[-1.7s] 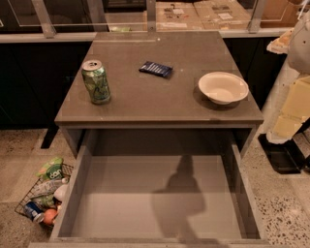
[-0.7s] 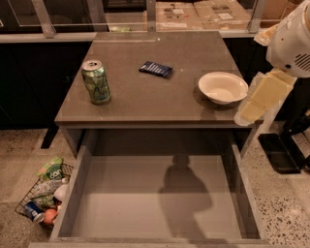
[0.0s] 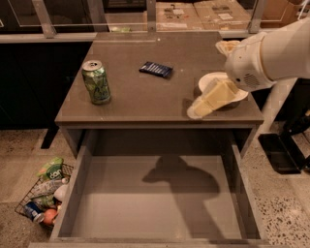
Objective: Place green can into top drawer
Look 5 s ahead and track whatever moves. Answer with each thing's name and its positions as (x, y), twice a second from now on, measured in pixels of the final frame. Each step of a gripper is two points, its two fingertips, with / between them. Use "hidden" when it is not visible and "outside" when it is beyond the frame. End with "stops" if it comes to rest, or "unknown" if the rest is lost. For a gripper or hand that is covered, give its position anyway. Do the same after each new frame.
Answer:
robot gripper with yellow fingers: (191, 114)/(217, 45) (165, 89)/(199, 25) (151, 81)/(189, 21) (141, 82)/(180, 26) (126, 86)/(168, 38) (112, 90)/(154, 46) (99, 91)/(142, 51) (87, 95)/(131, 55) (79, 96)/(123, 57) (75, 92)/(112, 61) (79, 81)/(98, 66)

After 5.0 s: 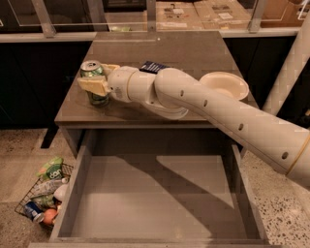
green soda can: (94, 83) (94, 84) (96, 83) (100, 82) (103, 81) (118, 92) (134, 115) (141, 135) (138, 139) (138, 142) (142, 153)
robot gripper with yellow fingers: (79, 81)/(98, 66) (79, 81)/(97, 66) (81, 80)/(100, 65) (84, 80)/(104, 64) (87, 79)/(108, 62) (102, 92)/(124, 72) (119, 115)/(141, 95) (127, 137)/(148, 116) (124, 142)/(143, 120) (124, 145)/(142, 123) (130, 156)/(146, 134)

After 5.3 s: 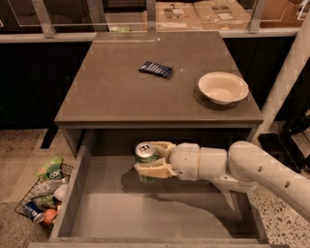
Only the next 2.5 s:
green soda can: (147, 162) (148, 172) (146, 180) stops
robot gripper with yellow fingers: (136, 167)/(150, 144) (137, 178)/(151, 155) (137, 185)/(150, 162) (136, 184)/(149, 162) (136, 184)/(149, 162) (135, 194)/(147, 156)

